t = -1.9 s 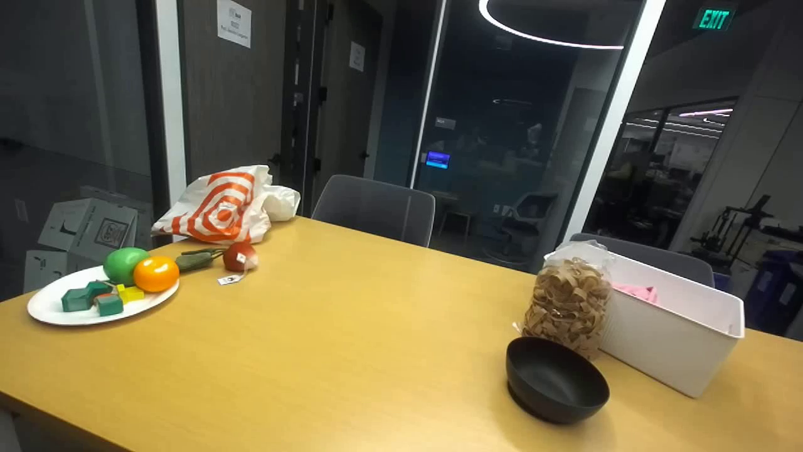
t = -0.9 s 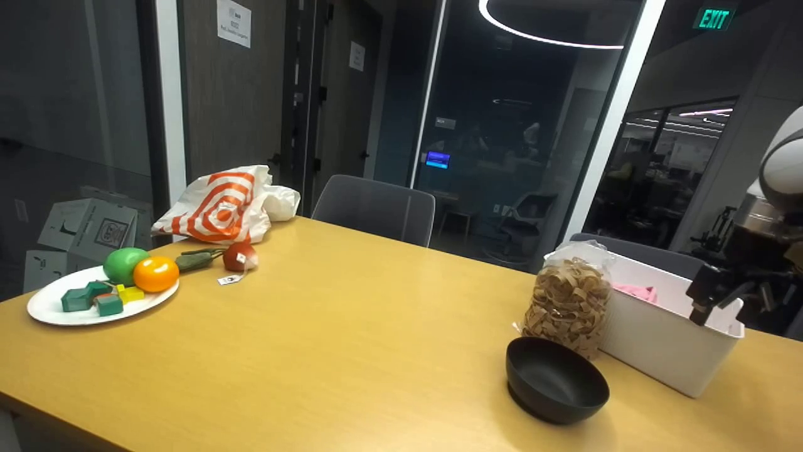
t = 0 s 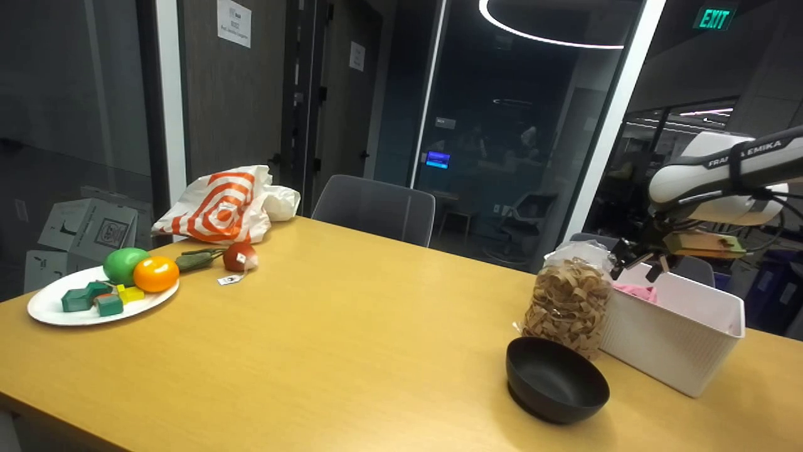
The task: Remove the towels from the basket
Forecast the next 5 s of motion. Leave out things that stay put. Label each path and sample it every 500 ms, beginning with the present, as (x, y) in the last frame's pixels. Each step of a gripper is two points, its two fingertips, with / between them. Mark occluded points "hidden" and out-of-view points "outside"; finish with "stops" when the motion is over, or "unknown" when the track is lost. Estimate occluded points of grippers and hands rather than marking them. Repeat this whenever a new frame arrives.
pink towel: (634, 298) (634, 298) (633, 297) (632, 296) (659, 265) (720, 234) (780, 196) (791, 200) (778, 283) (761, 350) (734, 404)
off-white towel: hidden hidden hidden hidden (641, 291) (679, 268) (736, 267) (767, 308) (760, 358) (741, 395) (713, 418)
gripper: (649, 281)/(615, 280) (644, 305)/(612, 307) (632, 309)/(615, 310) (627, 302)/(622, 303) (664, 257)/(660, 258) (727, 211)/(722, 212) outside outside outside outside (774, 422)/(755, 420)

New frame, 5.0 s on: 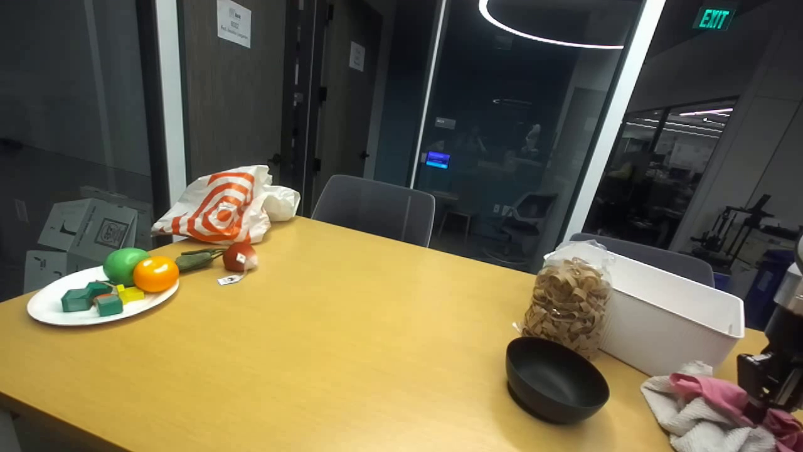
gripper: (774, 422)/(755, 420) (789, 386)/(742, 378) (752, 306)/(711, 303) (664, 252)/(632, 249) (602, 251)/(571, 247) (585, 254)/(553, 250) (600, 262)/(566, 259) (600, 270)/(566, 268) (594, 281)/(561, 280) (582, 284)/(568, 284) (581, 276)/(578, 275)

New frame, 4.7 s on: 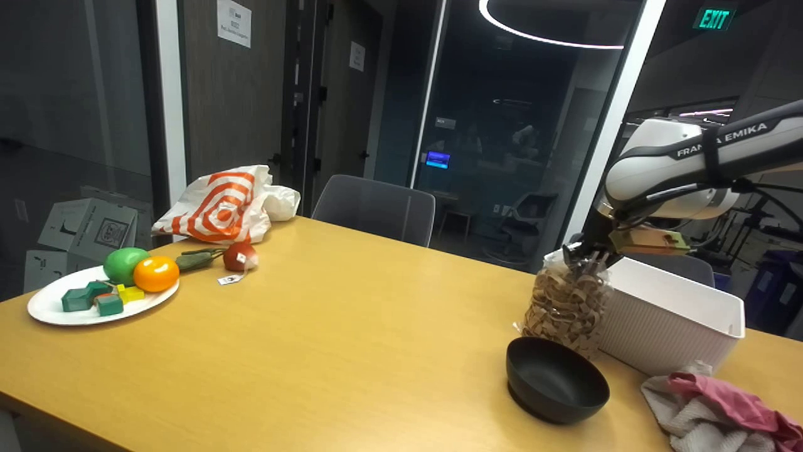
bunch of tan rubber bands: (576, 275) (584, 256) (592, 237) (602, 230) (610, 259) (601, 304) (574, 347) (547, 380) stops
gripper: (579, 284)/(571, 284) (585, 269)/(582, 269) (587, 244)/(584, 243) (599, 229)/(597, 228) (609, 263)/(607, 262) (593, 312)/(591, 312) (587, 336)/(582, 337) (595, 328)/(578, 331) (603, 286)/(581, 289) (601, 247)/(573, 243) (585, 261)/(555, 253)

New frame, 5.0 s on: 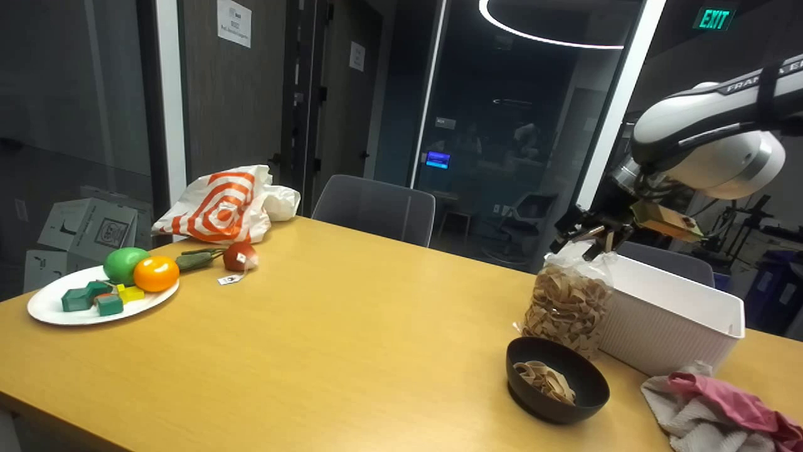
bunch of tan rubber bands: (572, 289) (572, 289) (572, 289) (572, 289) (572, 289) (572, 289) (572, 289) (575, 285) (580, 273) (585, 258) (590, 243)
gripper: (585, 261)/(555, 253) (597, 263)/(563, 252) (602, 266)/(567, 254) (601, 265)/(565, 260) (603, 279)/(566, 276) (597, 288)/(560, 285) (591, 291)/(568, 290) (583, 288)/(580, 288) (586, 275)/(583, 274) (588, 257)/(584, 256) (596, 239)/(592, 238)

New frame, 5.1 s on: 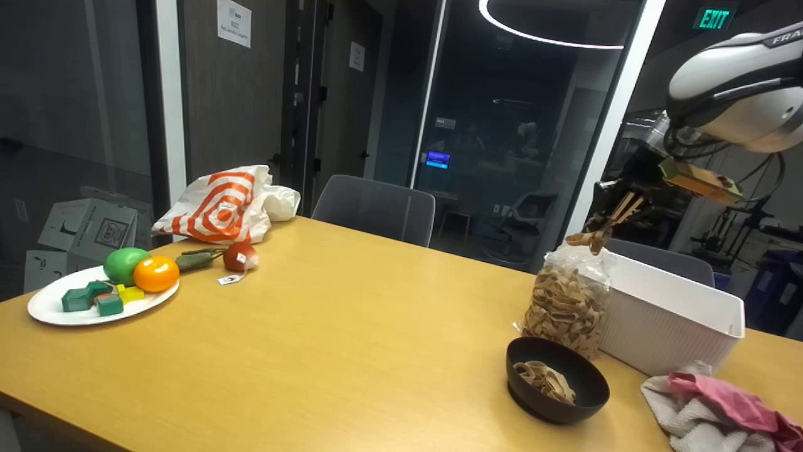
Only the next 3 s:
bunch of tan rubber bands: (591, 239) (588, 267) (584, 299) (579, 350) (567, 379) (562, 383) (562, 383)
gripper: (597, 233)/(594, 232) (606, 239)/(603, 238) (590, 289)/(587, 289) (581, 345)/(578, 345) (583, 361)/(569, 364) (598, 351)/(573, 354) (634, 330)/(606, 334)

